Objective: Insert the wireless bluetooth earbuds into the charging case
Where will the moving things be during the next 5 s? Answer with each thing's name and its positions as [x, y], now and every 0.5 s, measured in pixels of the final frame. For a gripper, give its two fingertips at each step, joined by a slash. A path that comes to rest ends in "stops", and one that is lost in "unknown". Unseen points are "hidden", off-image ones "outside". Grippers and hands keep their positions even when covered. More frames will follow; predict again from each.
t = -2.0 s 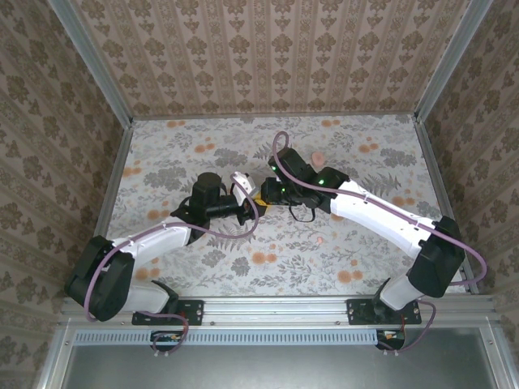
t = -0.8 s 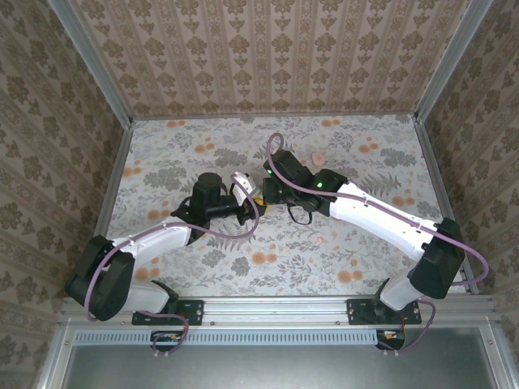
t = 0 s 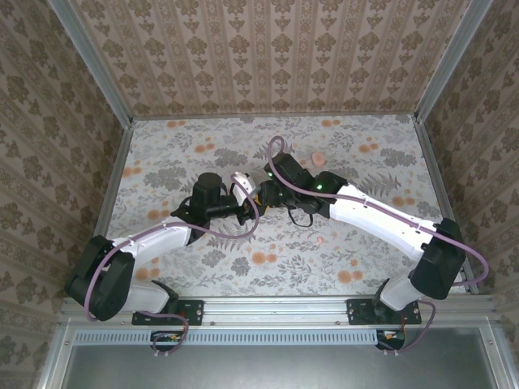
mint green charging case: hidden hidden hidden [256, 181] [244, 181] [240, 184] stops
robot's left gripper: [266, 196]/[270, 203] [265, 197]/[269, 204] [264, 192]/[268, 199] [250, 186]/[255, 192] [240, 186]/[245, 192] [237, 191]/[243, 196] stops
robot's right gripper: [263, 194]/[274, 193] [264, 196]/[270, 195] [264, 191]/[268, 191] [272, 198]/[275, 198] [278, 236]/[280, 236] [267, 228]/[274, 226] [273, 218]/[280, 218] [263, 226]/[266, 225] [262, 225]/[266, 224] [264, 225]/[268, 223] [266, 222]/[271, 220]

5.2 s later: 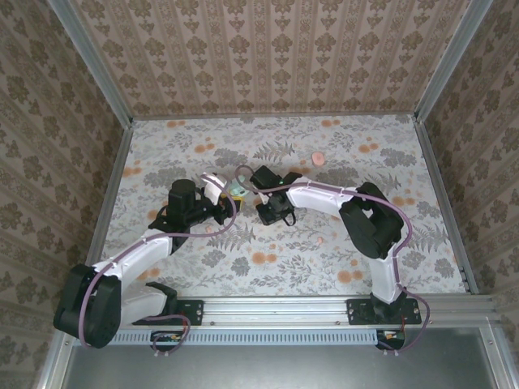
mint green charging case: [238, 187] [239, 187] [245, 187] [250, 186] [255, 186] [255, 186] [255, 186] [255, 186] [253, 188] [262, 191] hidden
robot's left gripper: [236, 193]/[242, 198] [236, 193]/[242, 198] [242, 197]/[248, 202] [249, 192]/[255, 198] [251, 193]/[257, 198] [251, 192]/[256, 198] [251, 192]/[256, 198] [251, 192]/[256, 198] [250, 194]/[255, 200] [259, 195]/[263, 202] [264, 197]/[268, 204]
robot's right gripper: [267, 219]/[272, 217] [273, 217]/[278, 216] [282, 211]/[288, 210] [295, 227]/[300, 228] [292, 226]/[297, 227] [287, 217]/[293, 218] [288, 219]/[293, 219] [289, 221]/[294, 221] [291, 218]/[294, 218] [282, 197]/[284, 197] [269, 193]/[270, 193]

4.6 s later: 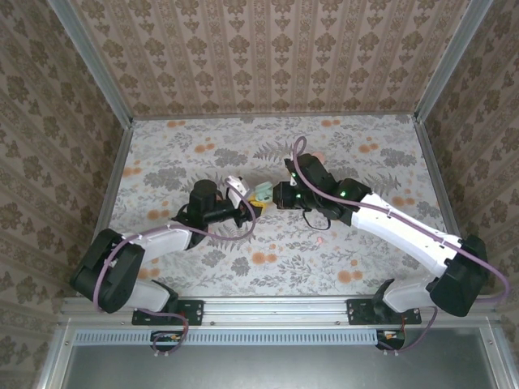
robot's right gripper: [276, 194]/[278, 194] [268, 194]/[269, 195] [264, 194]/[266, 194] [266, 195]/[268, 195] [264, 197]/[268, 196] [262, 197]/[269, 196] [260, 196]/[268, 196] [261, 195]/[268, 195] [262, 195]/[265, 195] [267, 190]/[269, 190] [265, 191]/[266, 191]

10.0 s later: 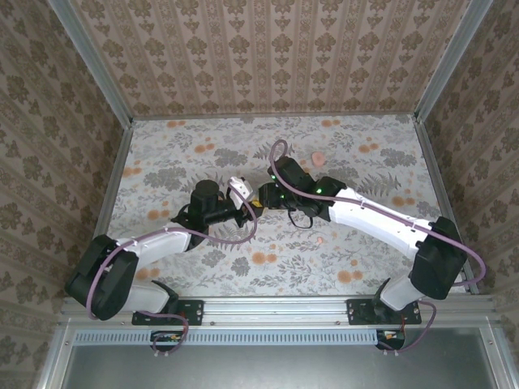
mint green charging case: hidden hidden [257, 186] [248, 184] [245, 187] [244, 187] [243, 189] stops
robot's left gripper: [262, 196]/[267, 203] [262, 196]/[266, 204] [256, 192]/[261, 198] [243, 190]/[249, 195] [240, 193]/[246, 198] [240, 193]/[246, 198] stops
robot's right gripper: [264, 195]/[272, 195] [263, 195]/[265, 195] [268, 191]/[270, 191] [281, 202]/[283, 202] [279, 218]/[284, 220] [277, 207]/[284, 208] [276, 209]/[282, 209] [274, 216]/[279, 215] [274, 219]/[280, 218] [275, 220]/[279, 219] [281, 218]/[283, 218]

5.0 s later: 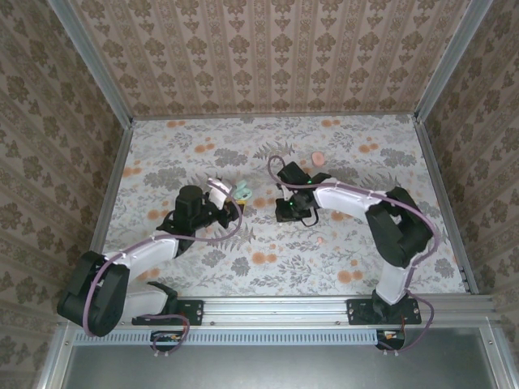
mint green charging case: [242, 191] [261, 192] [264, 194] [265, 194] hidden hidden [267, 194] stops
robot's left gripper: [239, 196]/[244, 202] [256, 197]/[261, 203] [263, 197]/[267, 205] stops
robot's right gripper: [280, 219]/[283, 218] [284, 191]/[286, 191] [275, 193]/[278, 193] [265, 196]/[267, 196] [265, 195]/[267, 195] [262, 196]/[268, 196] [263, 191]/[272, 191] [315, 182]/[324, 185] [334, 212]/[342, 216] [332, 209]/[342, 213] [333, 203]/[342, 205]

